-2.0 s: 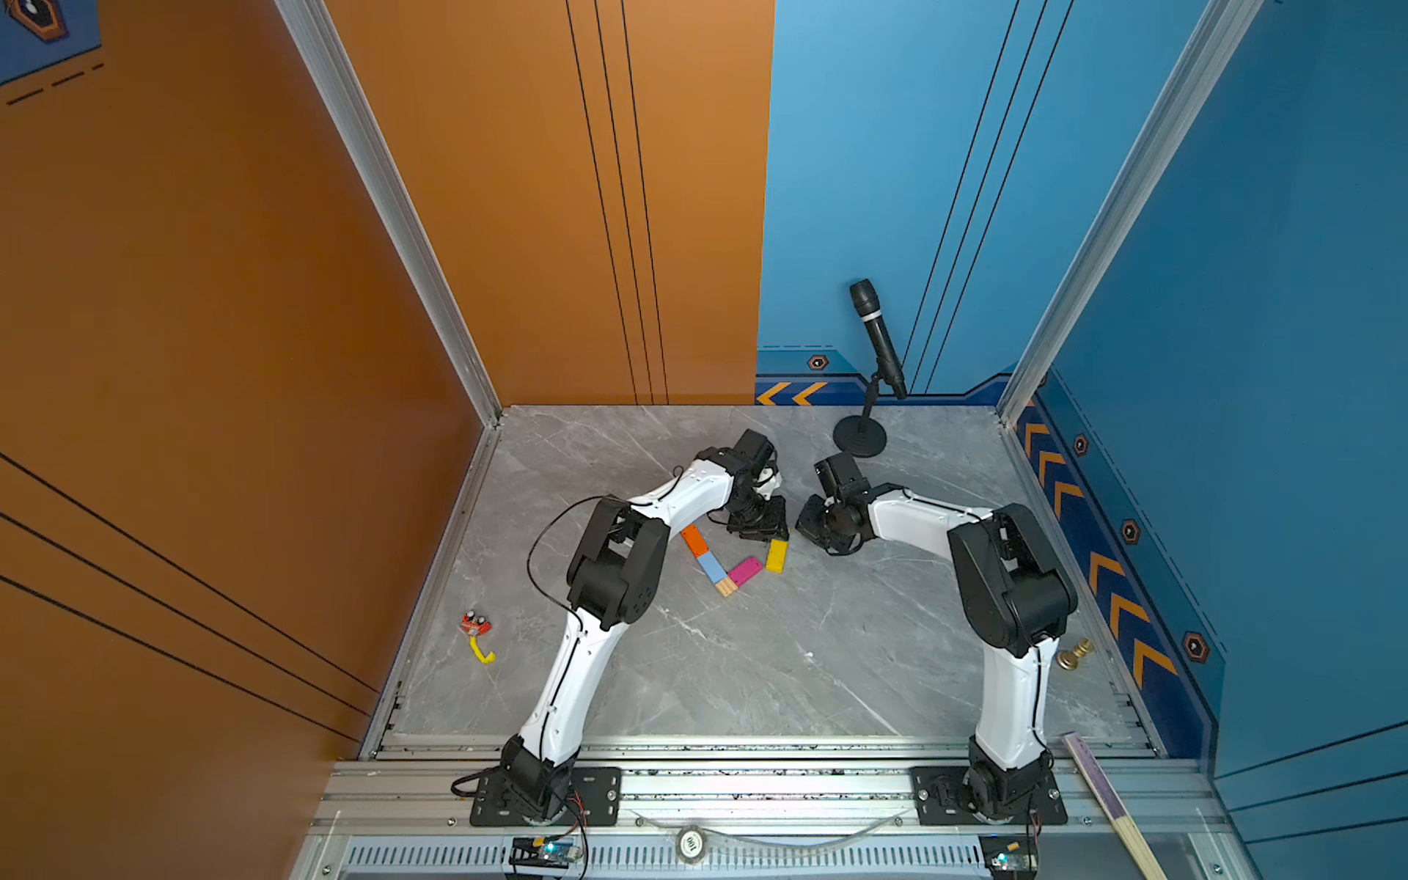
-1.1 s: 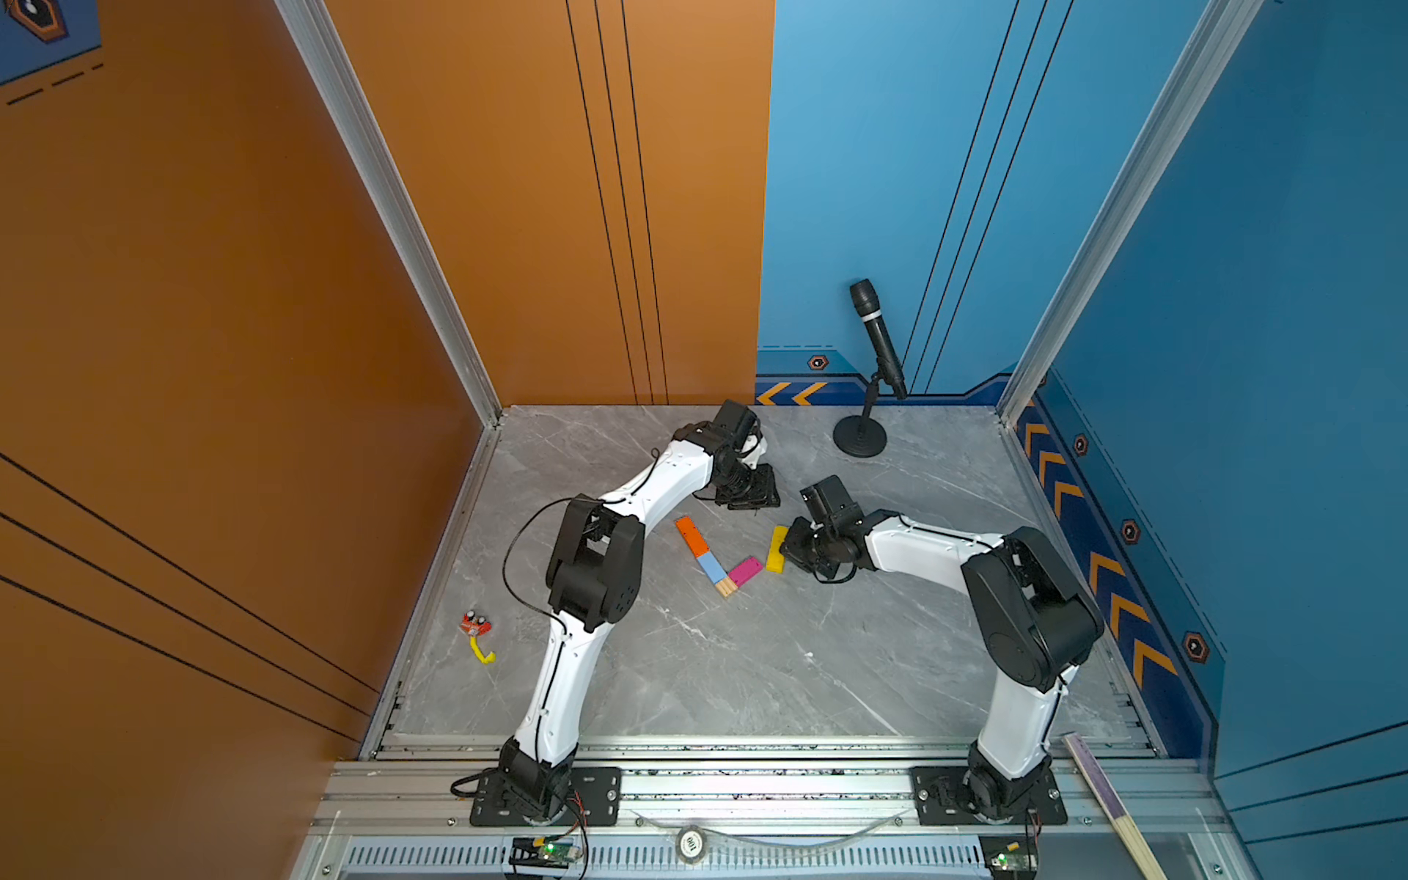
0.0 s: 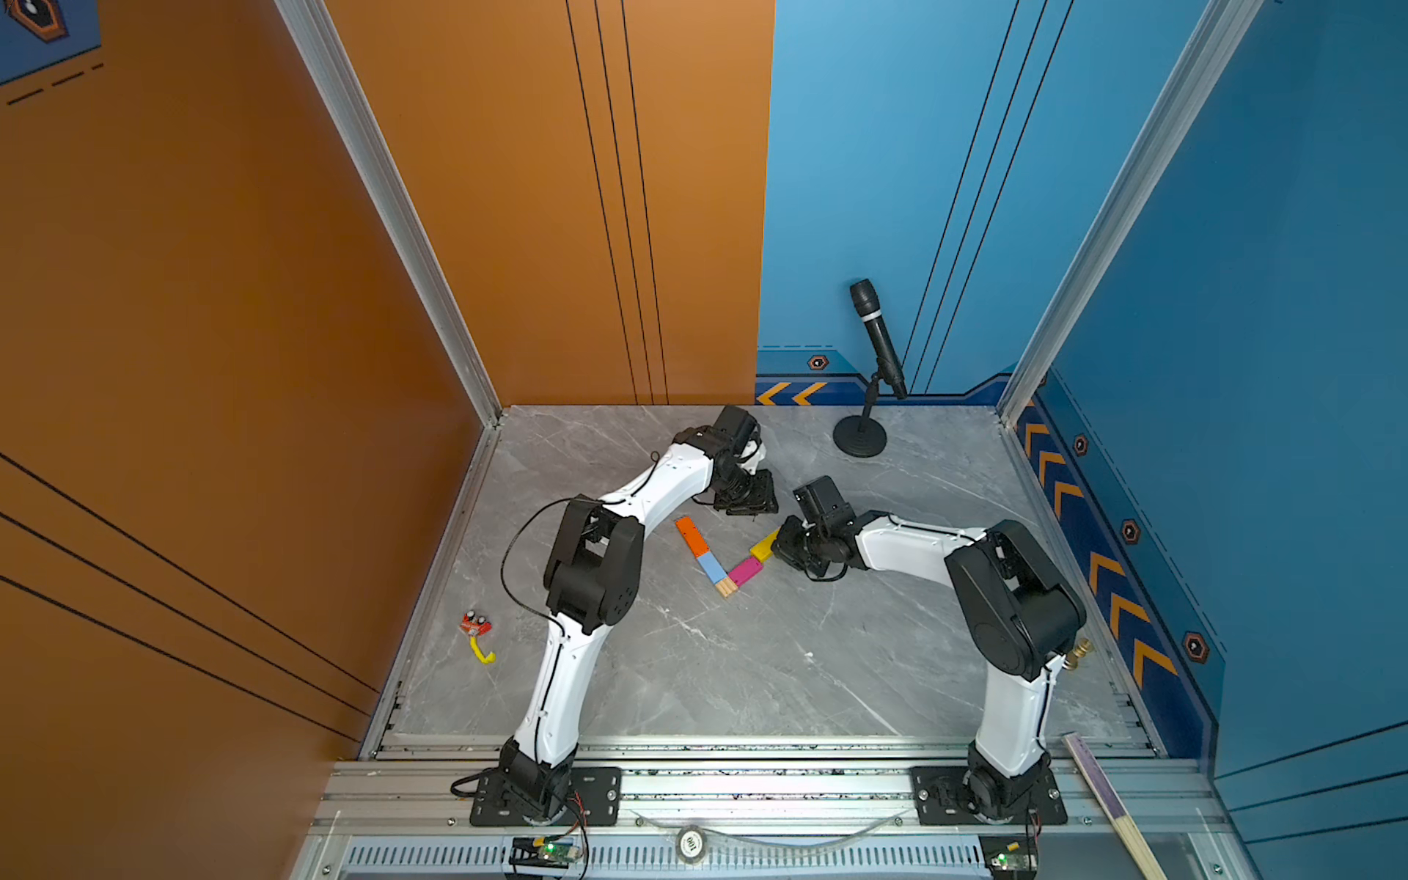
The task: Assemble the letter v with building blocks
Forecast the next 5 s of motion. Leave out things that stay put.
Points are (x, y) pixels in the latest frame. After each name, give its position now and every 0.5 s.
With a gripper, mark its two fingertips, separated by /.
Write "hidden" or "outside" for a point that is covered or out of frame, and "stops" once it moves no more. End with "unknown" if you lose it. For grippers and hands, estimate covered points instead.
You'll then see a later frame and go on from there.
robot's left gripper: (761, 512)/(779, 510) (760, 517)/(777, 515) (761, 524)/(779, 522) (761, 529)/(780, 527) (762, 529)/(781, 528) (763, 535)/(782, 534) stops
robot's right gripper: (777, 552)/(777, 552) (798, 522)/(799, 523) (803, 500)/(807, 504) (783, 511)/(789, 517) (780, 513)/(787, 519) (787, 514)/(795, 521) (789, 520)/(796, 526) stops

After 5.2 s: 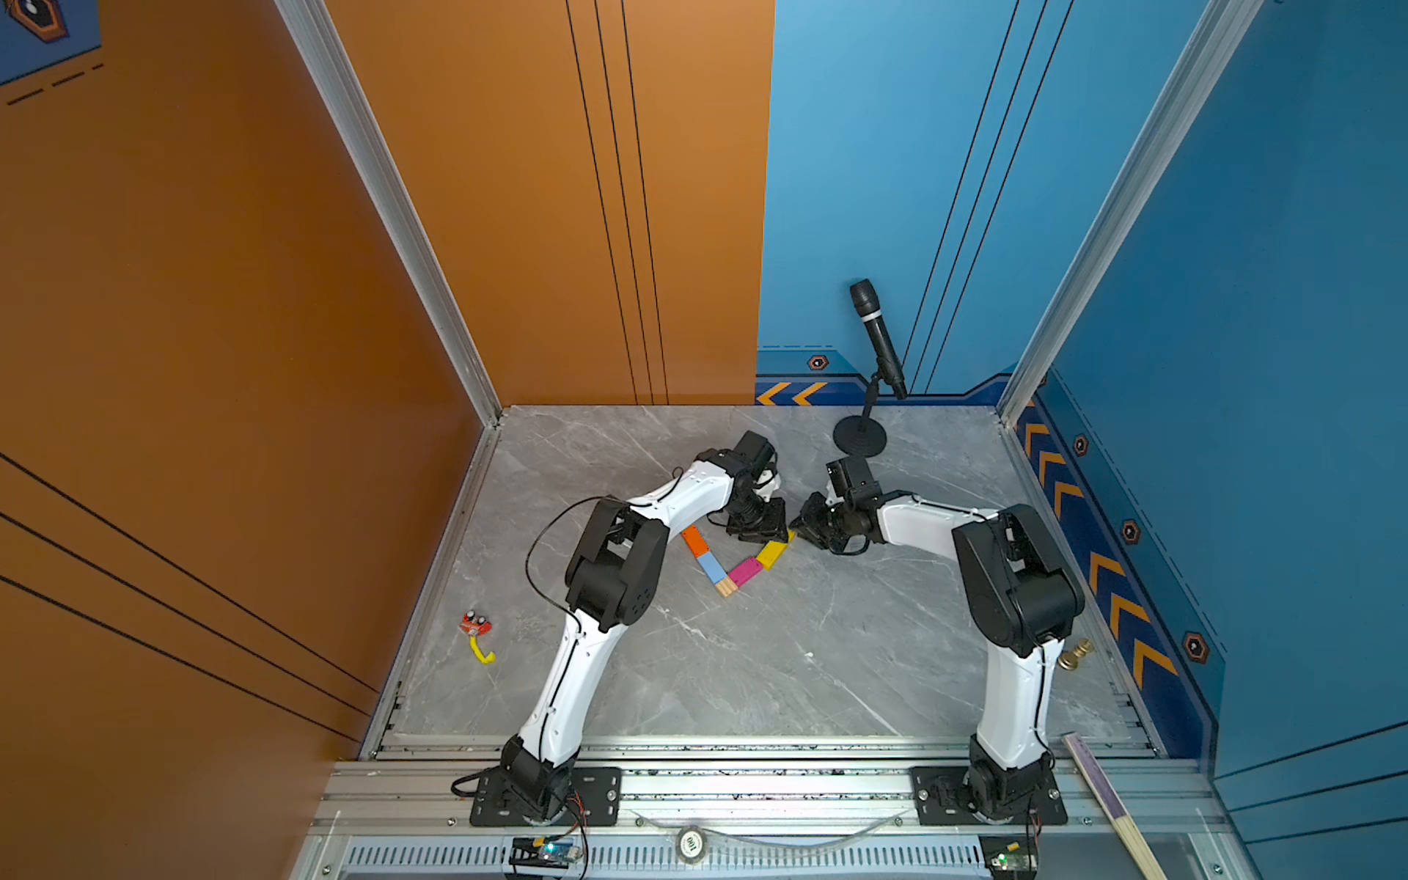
robot's left gripper: (772, 541)/(788, 541) (770, 539)/(792, 538) (764, 523)/(785, 521) (762, 498)/(782, 497) (761, 502)/(781, 500) (761, 502)/(781, 500) (761, 502)/(781, 500) (757, 503)/(777, 502) (685, 459)/(726, 462) (531, 515)/(588, 506) (525, 537)/(579, 528)
robot's right gripper: (791, 526)/(798, 532) (794, 523)/(802, 530) (800, 546)/(801, 546) (784, 563)/(784, 563) (777, 559)/(778, 559) (775, 561)/(775, 562) (774, 561)/(774, 561) (784, 563)/(784, 563) (870, 496)/(909, 520) (949, 543)/(1004, 567) (942, 546)/(999, 561)

